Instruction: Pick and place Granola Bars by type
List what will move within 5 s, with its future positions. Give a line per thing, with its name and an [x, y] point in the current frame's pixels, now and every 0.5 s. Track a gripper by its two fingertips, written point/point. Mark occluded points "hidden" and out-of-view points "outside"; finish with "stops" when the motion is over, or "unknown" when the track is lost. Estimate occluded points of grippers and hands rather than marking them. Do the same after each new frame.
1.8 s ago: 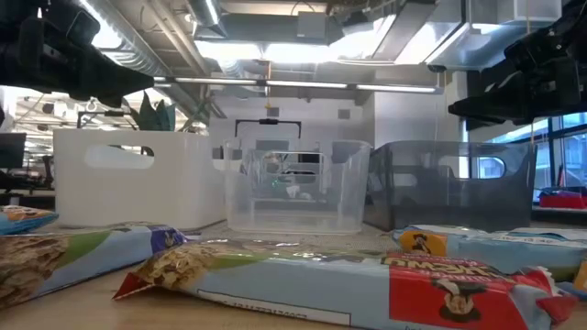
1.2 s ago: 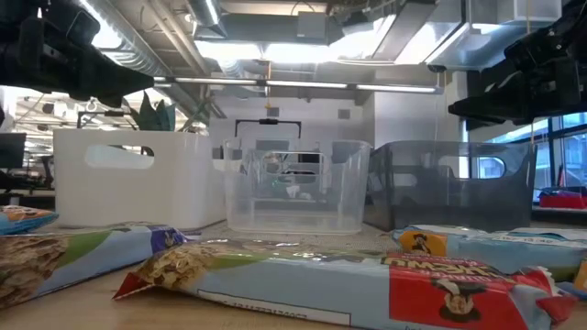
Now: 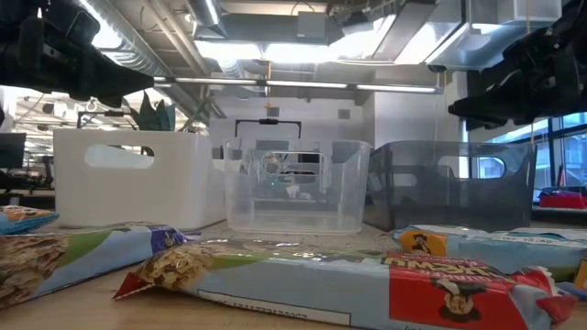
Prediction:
robot's left gripper: [154, 82]/[154, 82] [154, 82]/[154, 82] [154, 82]/[154, 82] [155, 83]/[155, 83] [158, 81]/[158, 81] [154, 74]/[154, 74] [154, 69]/[153, 68] [156, 44]/[151, 36] [169, 28]/[169, 24] [130, 43]/[133, 41] [82, 76]/[85, 75]
robot's right gripper: [451, 107]/[447, 111] [449, 82]/[445, 93] [446, 75]/[443, 89] [448, 66]/[442, 92] [448, 51]/[441, 83] [447, 53]/[441, 85] [446, 57]/[441, 88] [446, 57]/[441, 89] [445, 59]/[442, 90] [448, 53]/[441, 86] [453, 46]/[442, 81]

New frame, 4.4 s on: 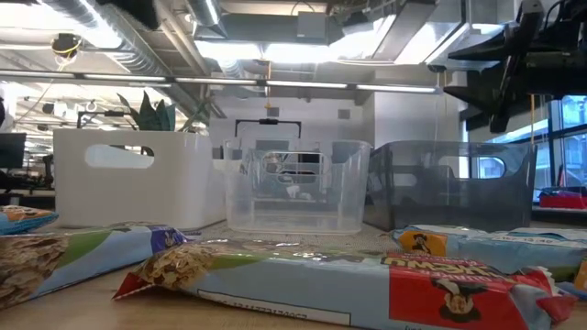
light blue granola bar: hidden hidden hidden hidden hidden hidden hidden hidden hidden [7, 138] [50, 135]
robot's left gripper: [151, 33]/[153, 30] [93, 68]/[97, 67] [32, 119]/[35, 118] outside outside outside outside outside outside outside [87, 81]/[101, 69]
robot's right gripper: [446, 57]/[441, 89] [453, 47]/[442, 82] [452, 54]/[442, 88] stops

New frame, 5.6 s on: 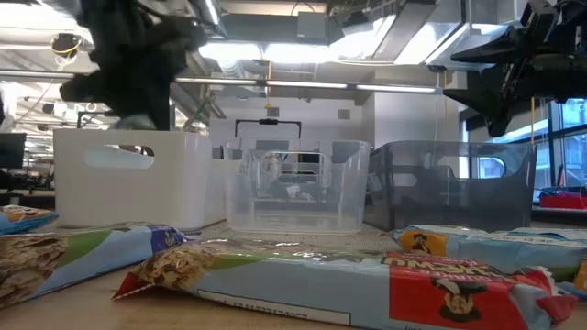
robot's left gripper: [153, 141]/[165, 135] [165, 154]/[177, 154] [152, 184]/[164, 186] [152, 184]/[167, 186] [174, 132]/[194, 128] [176, 66]/[188, 57] [173, 52]/[181, 46] stops
robot's right gripper: [448, 59]/[441, 92] [447, 70]/[441, 102] [448, 70]/[441, 102] [448, 66]/[441, 99] [455, 37]/[447, 70] [459, 57]/[468, 84] outside outside outside outside outside

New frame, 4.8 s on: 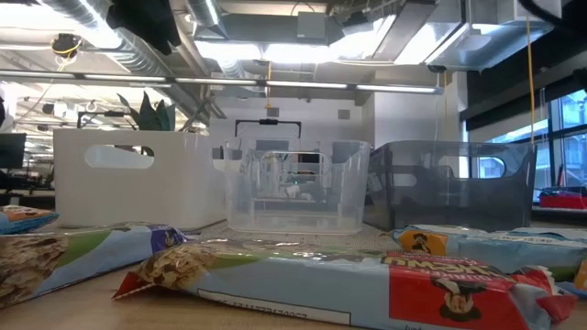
red-label granola bar: hidden hidden hidden hidden hidden hidden [436, 76] [422, 165] [421, 201] [423, 207] [424, 211]
robot's right gripper: outside outside outside outside outside outside [403, 64]/[411, 79] [403, 168]/[414, 174] [408, 190]/[419, 195] stops

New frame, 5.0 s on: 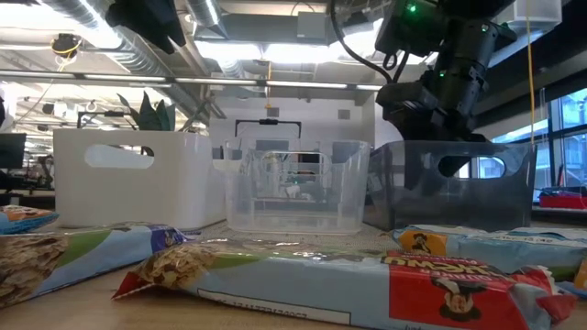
orange-label granola bar: [503, 250] [503, 250] [503, 250] [503, 250] [503, 250] [503, 228] [504, 171] [504, 115] [435, 139] [365, 163] [295, 188]
robot's right gripper: [405, 188]/[422, 195] [391, 145]/[412, 159] outside/[382, 21] outside/[450, 40] [444, 162]/[480, 176] [458, 266]/[492, 257] [485, 265]/[502, 260] [499, 127]/[503, 137] [303, 52]/[320, 61] [286, 140]/[301, 142] [285, 186]/[300, 188]

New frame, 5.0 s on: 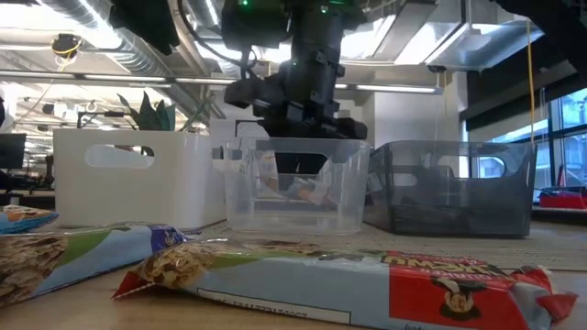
orange-label granola bar: [295, 188] [295, 189] [295, 189] [294, 194] [292, 201] [290, 208] stops
orange-label granola bar: hidden hidden hidden hidden hidden hidden hidden hidden hidden [576, 224] [552, 159]
robot's left gripper: [171, 54]/[177, 46] [171, 54]/[177, 46] [171, 54]/[177, 46] [171, 54]/[177, 46] [171, 54]/[177, 46] [170, 54]/[176, 46] [153, 55]/[157, 42] [150, 50]/[158, 36] [145, 46]/[153, 31] stops
robot's right gripper: [285, 186]/[300, 188] [280, 186]/[296, 189] [280, 186]/[296, 189] [280, 186]/[296, 188] [278, 181]/[309, 186] [377, 30]/[409, 53] outside outside outside outside outside

